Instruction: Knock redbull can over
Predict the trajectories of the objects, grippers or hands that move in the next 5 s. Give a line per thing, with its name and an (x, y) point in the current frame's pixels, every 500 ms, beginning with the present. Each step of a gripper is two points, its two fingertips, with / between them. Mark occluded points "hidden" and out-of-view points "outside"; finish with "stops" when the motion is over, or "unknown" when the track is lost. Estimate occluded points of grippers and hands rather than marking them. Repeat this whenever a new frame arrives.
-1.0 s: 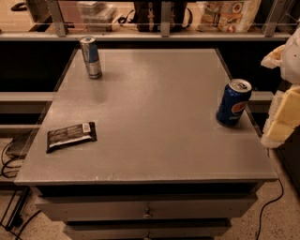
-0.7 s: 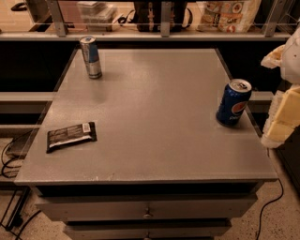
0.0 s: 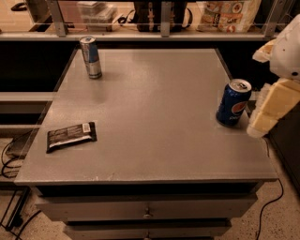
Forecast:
robot gripper: (254, 133)/(252, 122) (234, 125)/(234, 115) (215, 118)/(215, 107) (192, 104)/(193, 95) (169, 90)/(170, 83) (150, 87)/(152, 78) (142, 86)/(144, 76) (135, 84)/(137, 75) (116, 80)/(120, 73) (104, 75)/(109, 67) (92, 71)/(97, 63)

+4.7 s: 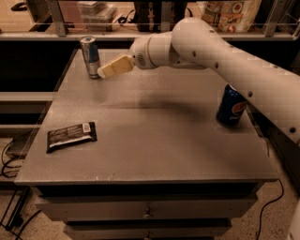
silver and blue Red Bull can: (91, 58) (91, 58) (91, 58) (91, 58) (91, 58) (91, 58) (91, 59) (94, 59) (102, 57) (109, 56) (112, 62)
robot gripper: (100, 73)/(105, 65) (88, 70)/(94, 61) (83, 69)/(89, 60) (80, 70)/(86, 60) (76, 70)/(84, 58) (72, 68)/(84, 54) (74, 61)/(84, 52) (79, 57)/(86, 52) (87, 57)/(93, 52) (95, 59)/(99, 53) (99, 66)/(103, 60)

